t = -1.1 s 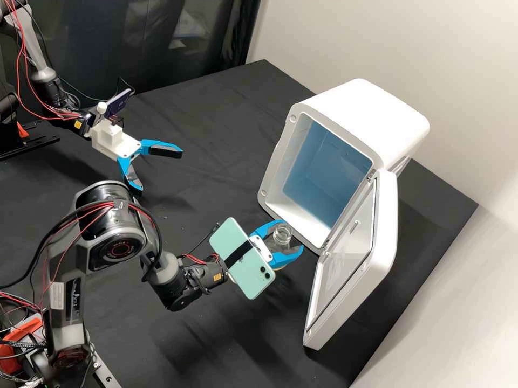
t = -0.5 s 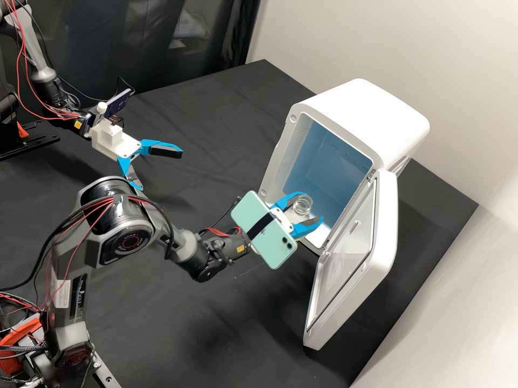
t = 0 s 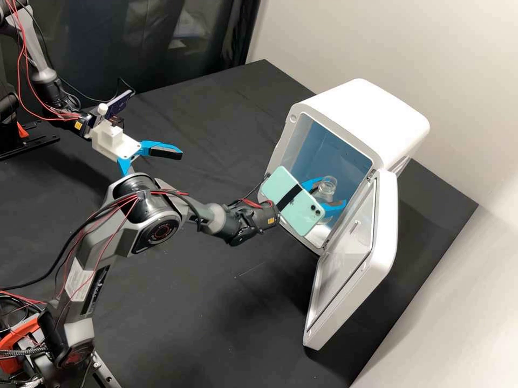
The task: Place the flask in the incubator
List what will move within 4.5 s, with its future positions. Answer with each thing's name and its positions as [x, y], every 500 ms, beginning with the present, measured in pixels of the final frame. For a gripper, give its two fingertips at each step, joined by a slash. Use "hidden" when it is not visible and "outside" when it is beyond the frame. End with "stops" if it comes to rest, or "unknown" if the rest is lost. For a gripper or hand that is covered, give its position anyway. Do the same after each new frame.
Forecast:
clear glass flask: [323, 201] [330, 194] [333, 191] [328, 189] [314, 195] [309, 199] stops
right gripper: [328, 179]/[347, 202] [334, 171]/[354, 195] [338, 169]/[356, 192] [333, 167]/[351, 189] [320, 174]/[338, 194] [316, 178]/[333, 198] [318, 180]/[336, 201] [318, 177]/[339, 204] [312, 178]/[334, 210] [308, 179]/[331, 213]

